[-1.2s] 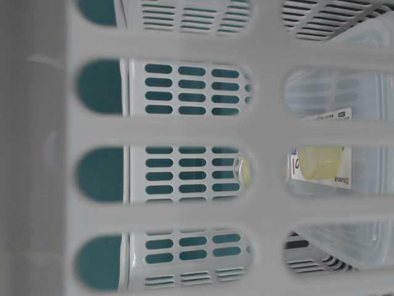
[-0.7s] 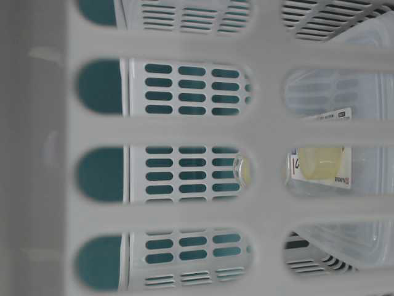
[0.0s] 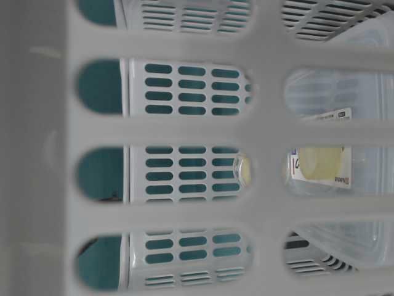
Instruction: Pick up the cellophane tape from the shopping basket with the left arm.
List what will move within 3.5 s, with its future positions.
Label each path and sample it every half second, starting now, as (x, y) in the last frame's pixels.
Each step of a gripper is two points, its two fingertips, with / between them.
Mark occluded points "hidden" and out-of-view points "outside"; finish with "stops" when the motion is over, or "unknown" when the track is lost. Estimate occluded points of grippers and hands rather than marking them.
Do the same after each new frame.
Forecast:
yellowish cellophane tape roll: (320, 159) (320, 159) (320, 159) (319, 159) (265, 161) (208, 163) (146, 165) (84, 168)
black robot gripper: (121, 200)/(111, 210) (196, 187)/(186, 187) (272, 173)/(262, 164) (345, 160)/(334, 142) (281, 160)/(273, 146) (217, 162)/(211, 149) (154, 165)/(148, 152) (90, 168)/(85, 154)

